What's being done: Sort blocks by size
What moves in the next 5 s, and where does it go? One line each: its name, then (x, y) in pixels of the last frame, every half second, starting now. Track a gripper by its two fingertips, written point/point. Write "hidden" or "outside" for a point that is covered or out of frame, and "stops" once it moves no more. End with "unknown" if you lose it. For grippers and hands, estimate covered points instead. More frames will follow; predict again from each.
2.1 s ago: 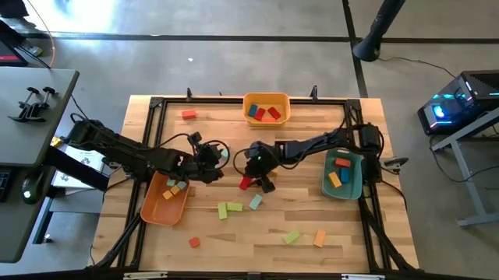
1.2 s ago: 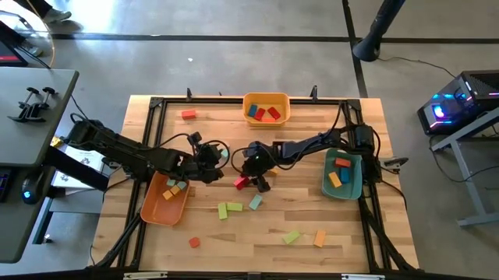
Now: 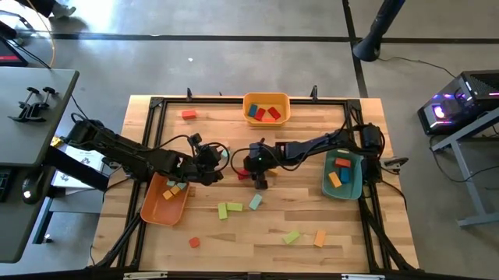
dark red rectangular block: (244, 174) (251, 171) (271, 168) (311, 167) (334, 166) hidden hidden hidden (332, 164) stops
robot's left gripper: (220, 146)/(222, 149) (220, 146)/(222, 149) (220, 149)/(222, 153) (220, 148)/(222, 151) (220, 149)/(221, 152) (221, 149)/(223, 152) (221, 149)/(223, 152) (231, 149)/(233, 152) (244, 151)/(245, 154) (251, 176)/(252, 180) (254, 185)/(254, 189)
robot's right gripper: (245, 176)/(244, 168) (245, 179)/(245, 170) (282, 170)/(283, 163) (334, 172)/(340, 169) (333, 166)/(339, 163) (330, 163)/(337, 160) (327, 159)/(334, 154) (299, 155)/(305, 148) (284, 176)/(287, 168) (284, 186)/(285, 178) (284, 181)/(287, 173)

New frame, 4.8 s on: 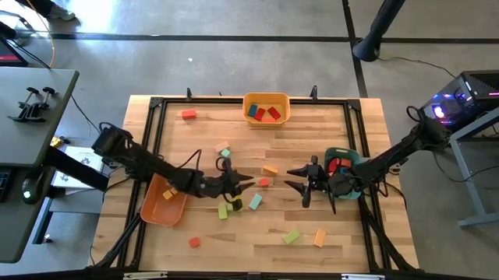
small red cube: (264, 183) (264, 183) (264, 183) (264, 183) (264, 183) (263, 182) (258, 180) (254, 178) hidden hidden hidden
robot's left gripper: (254, 179)/(255, 183) (253, 185)/(254, 194) (259, 175)/(262, 184) (267, 176)/(269, 187) (263, 175)/(265, 188) (264, 175)/(266, 185) (266, 177)/(268, 185) (263, 180)/(264, 184) (196, 192)/(198, 197) (173, 196)/(177, 202) (177, 187)/(182, 194)

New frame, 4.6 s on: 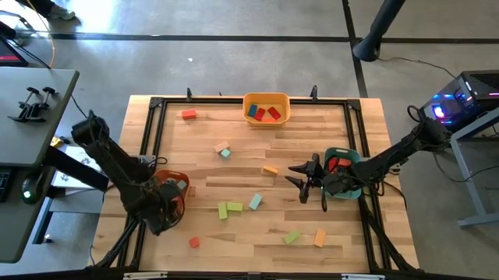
yellow rectangular block: (270, 171) (270, 171) (270, 171) (270, 171) (270, 171) (276, 133) hidden hidden (276, 110) stops
robot's left gripper: (173, 194)/(177, 200) (184, 185)/(188, 192) (219, 184)/(221, 193) (254, 172)/(256, 180) (264, 179)/(265, 187) (246, 175)/(247, 183) (245, 168)/(248, 176) (245, 169)/(248, 177) (242, 172)/(244, 180) (237, 174)/(240, 182) (252, 172)/(253, 181)
robot's right gripper: (285, 177)/(288, 169) (285, 177)/(288, 169) (285, 177)/(288, 169) (279, 177)/(281, 169) (271, 177)/(274, 169) (269, 147)/(270, 145) (281, 109)/(283, 106) (281, 103)/(284, 100) (278, 111)/(280, 107) (286, 154)/(288, 150) (293, 217)/(291, 211)

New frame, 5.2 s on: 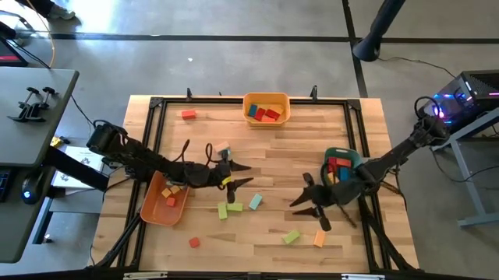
light green rectangular block: (292, 236) (292, 236) (292, 236) (288, 222) (282, 199) (277, 180) (273, 181) (268, 183) (266, 184) (263, 182) hidden
robot's left gripper: (252, 169)/(253, 178) (253, 169)/(254, 177) (253, 170)/(255, 178) (253, 167)/(255, 175) (255, 170)/(256, 179) (260, 182)/(258, 192) (264, 175)/(262, 187) (275, 177)/(272, 187) (275, 182)/(274, 189) (273, 186)/(273, 188) (257, 141)/(258, 142)
robot's right gripper: (293, 214)/(290, 207) (296, 232)/(292, 218) (292, 244)/(286, 231) (295, 234)/(293, 227) (290, 205)/(289, 199) (274, 184)/(273, 178) (266, 180)/(266, 174) (265, 184)/(264, 179) (266, 188)/(265, 183) (267, 187)/(265, 179) (279, 168)/(280, 159)

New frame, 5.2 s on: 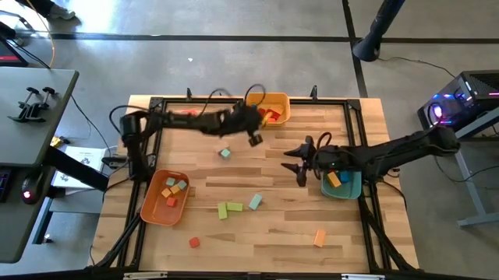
robot's left gripper: (259, 121)/(260, 122) (258, 111)/(258, 113) (259, 109)/(263, 117) (246, 138)/(250, 147) (225, 148)/(230, 155) (218, 135)/(224, 141) (212, 143)/(218, 151) (213, 140)/(219, 150) (211, 140)/(217, 150) (213, 144)/(218, 153) (222, 146)/(227, 155)

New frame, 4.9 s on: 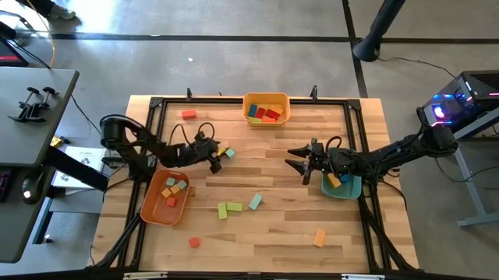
natural wood rectangular block: (222, 147) (225, 151) (236, 165) (245, 173) (250, 175) (260, 177) hidden hidden hidden hidden hidden
robot's left gripper: (220, 145)/(225, 154) (227, 150)/(228, 154) (241, 162)/(241, 167) (251, 176)/(251, 181) (255, 175)/(254, 180) (256, 172)/(255, 180) (256, 156)/(257, 167) stops
robot's right gripper: (285, 160)/(287, 151) (285, 168)/(285, 159) (270, 185)/(269, 174) (253, 180)/(248, 173) (254, 179)/(249, 171) (252, 178)/(251, 172) (322, 173)/(326, 168) (341, 177)/(348, 175) (340, 175)/(346, 173) (338, 175)/(347, 171) (319, 172)/(327, 166)

